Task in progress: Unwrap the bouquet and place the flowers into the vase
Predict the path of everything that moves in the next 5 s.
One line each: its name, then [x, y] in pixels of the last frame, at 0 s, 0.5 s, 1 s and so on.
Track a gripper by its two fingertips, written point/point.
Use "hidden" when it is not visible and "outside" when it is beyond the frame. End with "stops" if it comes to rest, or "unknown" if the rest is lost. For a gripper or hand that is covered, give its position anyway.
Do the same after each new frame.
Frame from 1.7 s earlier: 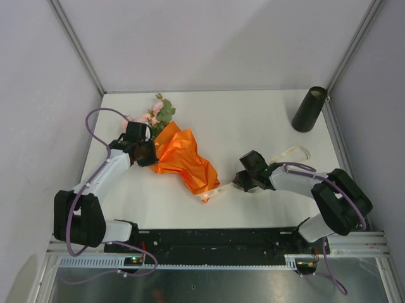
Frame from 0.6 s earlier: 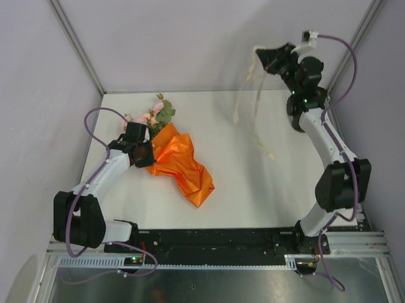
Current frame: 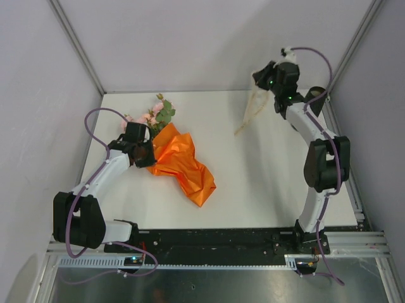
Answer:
cream ribbon: [253, 104] [248, 116] [246, 122] stops
orange wrapping paper: [180, 163] [180, 163] [180, 163] [180, 163] [181, 163] [182, 155] [182, 148] [178, 153] [177, 157] [179, 161] [173, 172]
pink rose stem with bud: [171, 130] [171, 130] [171, 130] [171, 130] [171, 130] [171, 126] [168, 122] stops
robot's left gripper: [154, 164]/[154, 164] [154, 164]/[154, 164] [147, 163]/[157, 161] [138, 159]/[151, 156] [142, 166]/[156, 160] [152, 156]/[161, 151] [154, 136]/[163, 131] [123, 127]/[142, 117] [137, 151]/[155, 141] [145, 177]/[159, 167] [125, 180]/[140, 167]
robot's right gripper: [254, 75]/[254, 75] [251, 103]/[258, 105] [226, 120]/[236, 120] [196, 159]/[205, 157] [199, 161]/[200, 161] [203, 146]/[203, 146] [205, 137]/[205, 137] [182, 156]/[183, 155] [189, 179]/[193, 176] [196, 164]/[202, 161] [184, 185]/[189, 182]

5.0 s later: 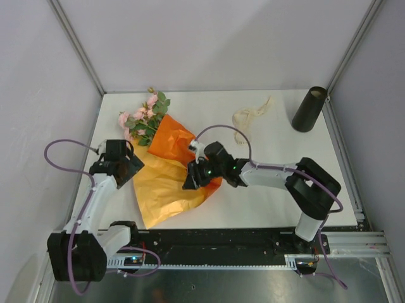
orange wrapping paper: [173, 172] [173, 172] [173, 172] [173, 172] [166, 168] [160, 160] [161, 154] [162, 152] stops
pink rose stem with bud: [167, 122] [167, 122] [167, 122] [167, 122] [165, 121] [154, 119] [149, 118] stops
pink rose stem with bud: [156, 136] [156, 136] [156, 136] [156, 136] [151, 133] [141, 133] [137, 132] stops
peach-pink rose stem: [163, 134] [163, 134] [163, 134] [163, 134] [159, 131] [150, 131] [146, 131] stops
pale pink rose stem: [159, 146] [159, 146] [159, 146] [159, 146] [154, 144] [144, 144] [139, 143] stops
robot's left gripper: [124, 181]/[139, 167] [127, 185]/[141, 171] [137, 178]/[145, 169] [141, 175]/[141, 175] [130, 173]/[130, 173] [120, 174]/[120, 174] [119, 172]/[119, 172] [111, 168]/[119, 153] [132, 146]/[146, 136] [159, 154]/[170, 148] [186, 150]/[197, 147]
robot's right gripper: [183, 187]/[189, 184] [190, 181]/[197, 174] [181, 169]/[189, 159] [175, 164]/[181, 158] [169, 148]/[169, 148] [181, 113]/[181, 113] [207, 104]/[207, 104] [212, 103]/[217, 105] [220, 102]/[229, 104] [207, 123]/[209, 123] [217, 126]/[219, 127]

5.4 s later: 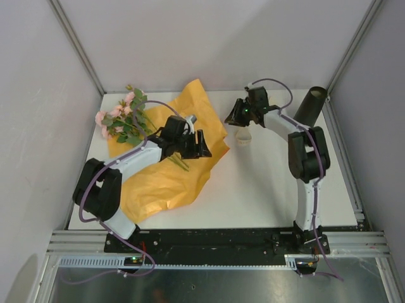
orange wrapping paper: [166, 151] [172, 152] stops
pink rose stem with bud: [148, 118] [148, 118] [148, 118] [148, 118] [148, 118] [148, 118] [148, 118] [148, 118] [148, 118] [155, 118] [163, 114]
robot's left gripper: [200, 157]/[211, 155] [208, 169]/[220, 169] [204, 172]/[216, 170] [177, 155]/[189, 148] [140, 163]/[153, 152] [127, 165]/[146, 155] [123, 165]/[142, 156] [124, 166]/[143, 156] [124, 166]/[143, 156] [123, 166]/[143, 156] [128, 166]/[147, 157]
robot's right gripper: [226, 121]/[229, 123] [224, 116]/[228, 117] [221, 150]/[225, 150] [227, 171]/[230, 172] [229, 178]/[231, 178] [214, 152]/[218, 152] [179, 135]/[183, 134] [169, 145]/[172, 145] [171, 152]/[174, 152] [171, 153]/[171, 153] [174, 144]/[174, 144]

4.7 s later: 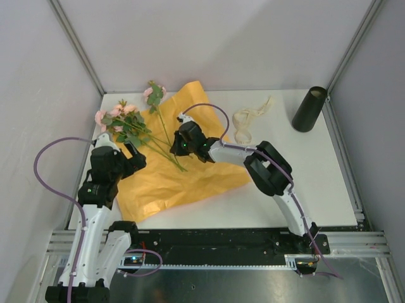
pink rose stem with bud: [161, 117] [164, 111] [156, 117] [147, 124] [168, 128] [179, 132] [188, 127] [268, 77] [357, 27] [373, 27] [355, 47]
robot's left gripper: [124, 166]/[143, 156] [133, 159]/[150, 150] [150, 150]/[163, 141] [159, 148]/[159, 148] [176, 157]/[176, 157] [183, 163]/[183, 163] [183, 164]/[187, 165] [172, 162]/[187, 166] [151, 162]/[171, 163] [140, 163]/[162, 162] [139, 163]/[161, 162]
robot's right gripper: [172, 151]/[172, 151] [177, 153]/[177, 153] [167, 177]/[167, 177] [166, 178]/[167, 178] [180, 153]/[189, 150] [179, 141]/[187, 140] [177, 137]/[177, 137] [240, 86]/[240, 86] [364, 26]/[364, 26] [375, 18]/[375, 18] [351, 40]/[351, 40]

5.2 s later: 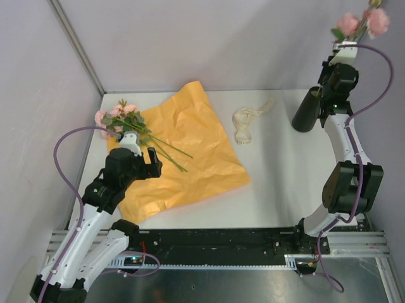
pink rose stem with bud: [347, 57] [334, 65] [342, 77] [350, 77] stops
pink rose stem with bud: [137, 131] [137, 131] [137, 131] [137, 131] [137, 131] [137, 131] [137, 129] [137, 123] [137, 116] [155, 117] [188, 124]
peach-pink rose stem: [146, 131] [146, 131] [146, 131] [146, 131] [146, 131] [146, 131] [148, 130] [153, 127] [158, 124] stops
robot's left gripper: [139, 164]/[161, 163] [136, 165]/[159, 164] [135, 165]/[157, 164] [133, 162]/[153, 153] [144, 154]/[154, 147] [150, 141]/[157, 135] [155, 141]/[160, 136] [159, 139]/[159, 139] [153, 129]/[153, 129] [159, 129]/[159, 129] [184, 154]/[184, 154]
robot's right gripper: [330, 65]/[331, 65] [312, 81]/[327, 82] [304, 93]/[325, 97] [273, 121]/[290, 122] [248, 134]/[262, 134] [241, 135]/[255, 133] [238, 135]/[252, 132] [238, 134]/[251, 131] [233, 134]/[246, 131] [220, 133]/[231, 132] [196, 134]/[205, 134]

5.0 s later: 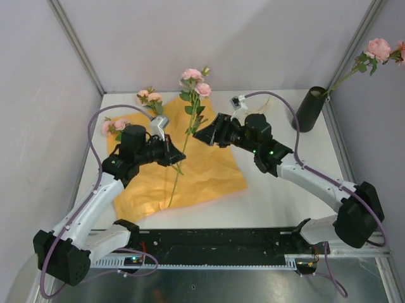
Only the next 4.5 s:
pink rose stem with bud: [190, 124] [195, 126] [211, 111] [303, 60] [352, 38] [358, 39] [351, 51] [343, 63] [339, 74] [341, 79]
robot's left gripper: [185, 156]/[185, 156] [190, 164]/[190, 164] [182, 160]/[196, 167] [164, 154]/[183, 159] [140, 147]/[163, 149] [135, 147]/[159, 147] [133, 148]/[157, 147] [133, 149]/[157, 148] [133, 151]/[157, 148] [143, 150]/[161, 142]
robot's right gripper: [194, 134]/[203, 135] [189, 139]/[193, 139] [204, 126]/[204, 126] [295, 69]/[295, 69] [356, 47]/[356, 47] [349, 50]/[349, 50] [336, 64]/[336, 64] [322, 78]/[335, 81] [299, 98]/[316, 101] [266, 124]/[281, 124]

